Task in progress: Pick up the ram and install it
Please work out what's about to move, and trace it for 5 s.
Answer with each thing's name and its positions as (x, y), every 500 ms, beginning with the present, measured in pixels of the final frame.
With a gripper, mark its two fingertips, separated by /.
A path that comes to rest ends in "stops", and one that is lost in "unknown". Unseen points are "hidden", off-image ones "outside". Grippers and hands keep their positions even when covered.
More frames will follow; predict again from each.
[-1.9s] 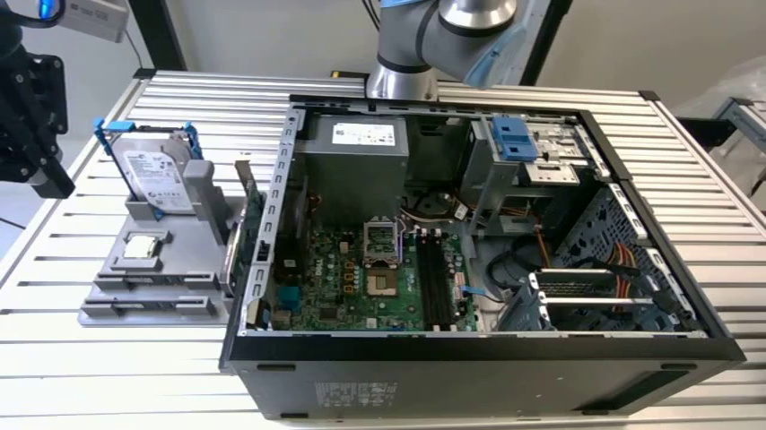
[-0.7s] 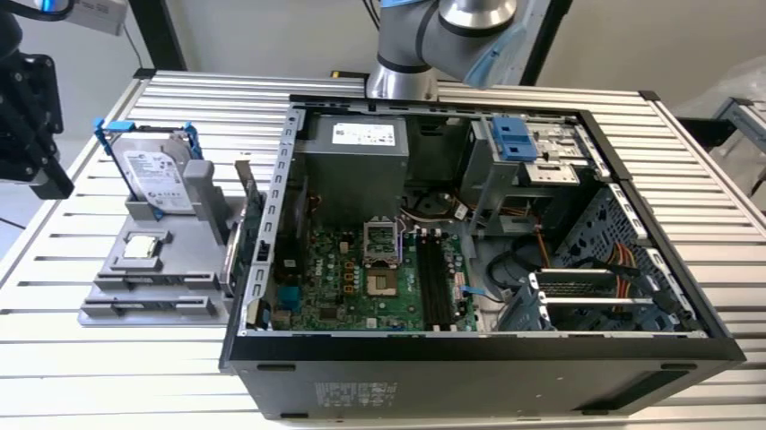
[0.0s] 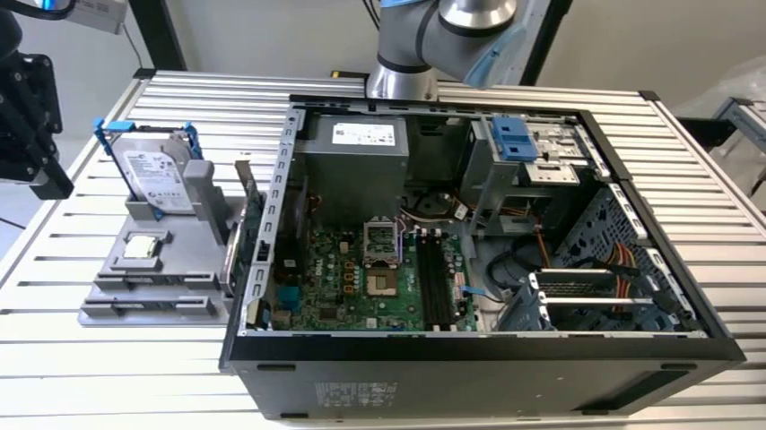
gripper: (58, 192)/(58, 192) (67, 146)/(29, 222) (67, 146)/(29, 222) (68, 147)/(31, 223) (70, 148)/(32, 225) (70, 149)/(32, 225) (72, 149)/(34, 225) stops

